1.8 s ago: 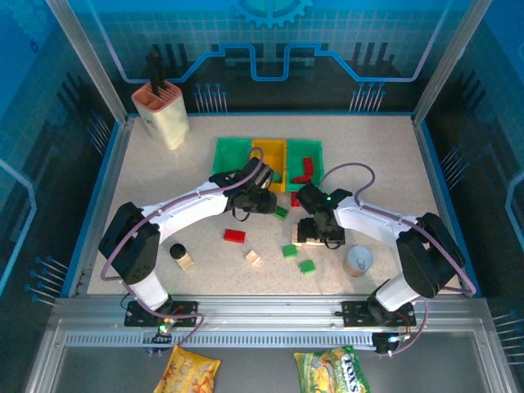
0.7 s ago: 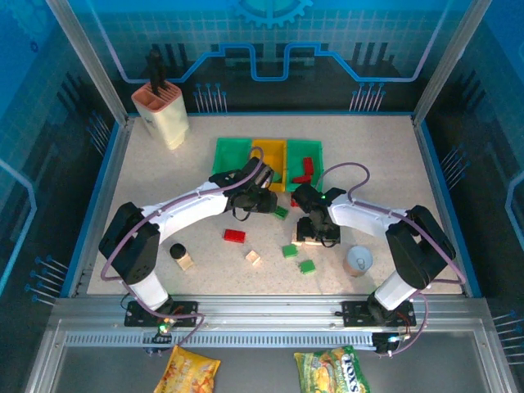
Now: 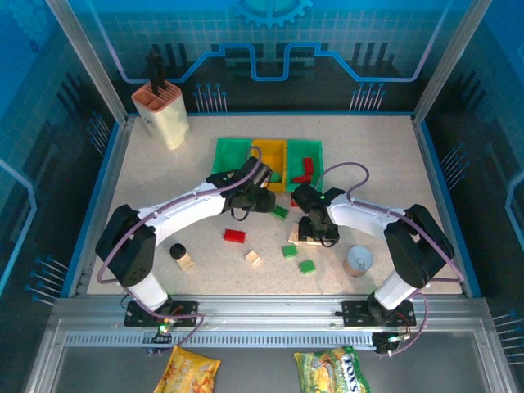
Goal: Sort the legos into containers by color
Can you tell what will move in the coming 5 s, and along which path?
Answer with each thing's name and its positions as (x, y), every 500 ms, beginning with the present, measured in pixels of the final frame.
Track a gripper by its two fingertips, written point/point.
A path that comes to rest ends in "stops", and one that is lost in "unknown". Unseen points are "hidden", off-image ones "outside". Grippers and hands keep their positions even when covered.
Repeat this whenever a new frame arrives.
beige rectangular lego brick: (313, 240) (313, 231) (298, 202) (267, 178) (236, 161) (232, 167) (233, 156) stops
robot's left gripper: (260, 203)/(270, 204) (247, 201)/(257, 201) (221, 209)/(232, 209) (209, 225)/(220, 223) (208, 230)/(219, 228) (207, 231)/(218, 229) (207, 232)/(218, 229) (208, 237)/(223, 235) (223, 234)/(248, 236) stops
robot's right gripper: (307, 237)/(327, 239) (306, 228)/(326, 229) (288, 200)/(307, 200) (256, 177)/(275, 177) (227, 158)/(244, 161) (225, 158)/(243, 163) (225, 157)/(244, 162) (232, 154)/(251, 159) (264, 160)/(284, 167) (299, 173)/(320, 180) (306, 182)/(327, 189)

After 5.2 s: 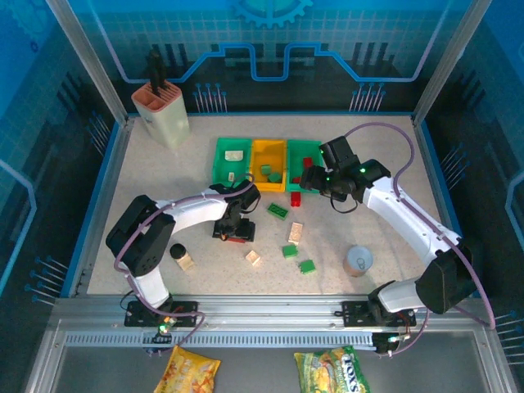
long red lego brick: (234, 236) (239, 229) (248, 220) (270, 200) (291, 181) (306, 169) (308, 167) (308, 166) (308, 164) stops
robot's left gripper: (225, 236)/(246, 239) (227, 236)/(245, 238) (240, 218)/(257, 219) (265, 194)/(282, 194) (289, 175)/(304, 172) (297, 170)/(310, 162) (302, 168)/(314, 159) (301, 171)/(315, 160) (299, 171)/(315, 160) (298, 169)/(313, 160) (285, 175)/(302, 169)
robot's right gripper: (306, 182)/(327, 190) (307, 183)/(328, 190) (319, 186)/(339, 193) (339, 188)/(358, 198) (346, 188)/(365, 198) (347, 192)/(367, 202) (348, 192)/(368, 203) (349, 194)/(368, 204) (349, 194)/(368, 204) (347, 194)/(367, 204) (331, 189)/(349, 197)

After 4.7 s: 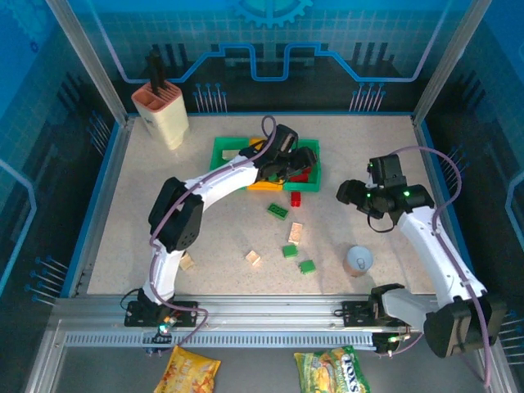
short red lego brick: (296, 199) (296, 199) (296, 199) (296, 199) (296, 199) (296, 199) (296, 199) (295, 199) (295, 199) (302, 183) (307, 168)
robot's left gripper: (295, 169)/(311, 161) (272, 189)/(288, 183) (240, 203)/(256, 196) (231, 206)/(247, 197) (229, 204)/(245, 196) (229, 205)/(244, 197) (225, 206)/(241, 200) (219, 209)/(235, 202) stops
robot's right gripper: (342, 195)/(361, 204) (323, 176)/(341, 183) (307, 155)/(325, 162) (299, 150)/(315, 157) (283, 149)/(299, 156) (297, 161)/(314, 165) (292, 187)/(310, 189) (288, 196)/(302, 197) (291, 196)/(300, 197) (294, 186)/(303, 187) (306, 160)/(315, 161)

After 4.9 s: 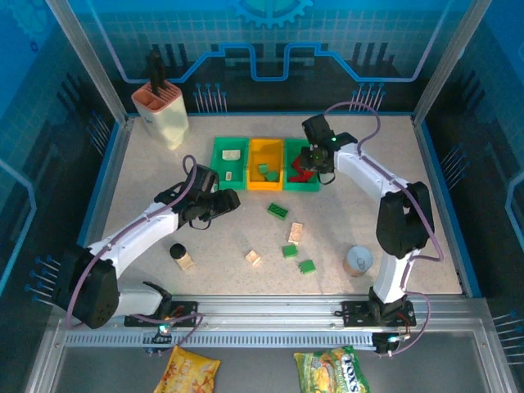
short red lego brick: (309, 170) (301, 163) (294, 156) stops
long green lego brick: (278, 211) (278, 211) (278, 211) (278, 211) (278, 211) (278, 211) (278, 211) (277, 211) (276, 207) (270, 184) (265, 161)
robot's left gripper: (219, 209)/(235, 202) (219, 209)/(235, 202) (219, 211)/(235, 204) (226, 213)/(243, 209) (249, 212)/(268, 213) (266, 204)/(287, 211) (267, 205)/(287, 216) (268, 208)/(285, 217) (269, 207)/(284, 215) (265, 190)/(281, 197) (256, 161)/(274, 161)
robot's right gripper: (305, 165)/(315, 166) (296, 148)/(304, 150) (292, 144)/(304, 147) (299, 142)/(312, 146) (311, 157)/(325, 160) (334, 170)/(348, 174) (342, 175)/(356, 180) stops

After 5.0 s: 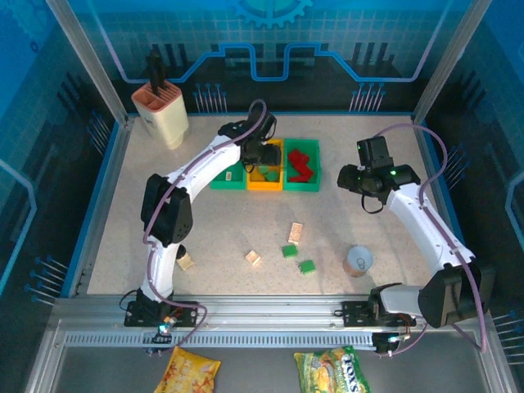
robot's left gripper: (256, 160)/(274, 160) (260, 150)/(276, 149) (258, 150)/(275, 147) (257, 153)/(276, 150) (262, 157)/(281, 156) (260, 193)/(279, 197) (251, 224)/(269, 233) (247, 245)/(264, 255) (246, 256)/(259, 266) (247, 258)/(257, 265) (246, 256)/(256, 262)
robot's right gripper: (344, 179)/(359, 183) (346, 180)/(360, 184) (348, 182)/(363, 186) (349, 182)/(364, 186) (348, 183)/(363, 187) (346, 185)/(360, 189) (341, 188)/(356, 191) stops

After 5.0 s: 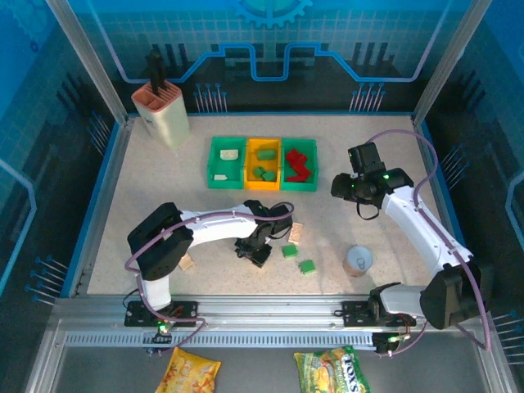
beige square lego brick: (252, 257) (252, 256) (252, 255) (252, 255) (252, 255) (246, 229) (234, 184) (233, 172) (236, 173) (239, 170) hidden
robot's left gripper: (246, 256)/(256, 263) (244, 239)/(254, 244) (245, 240)/(262, 247) (243, 253)/(258, 260) (247, 254)/(256, 258) (244, 230)/(252, 232) (231, 178)/(239, 178) (225, 171)/(233, 170) (230, 171)/(240, 170) (231, 170)/(244, 169) (250, 179)/(263, 179)

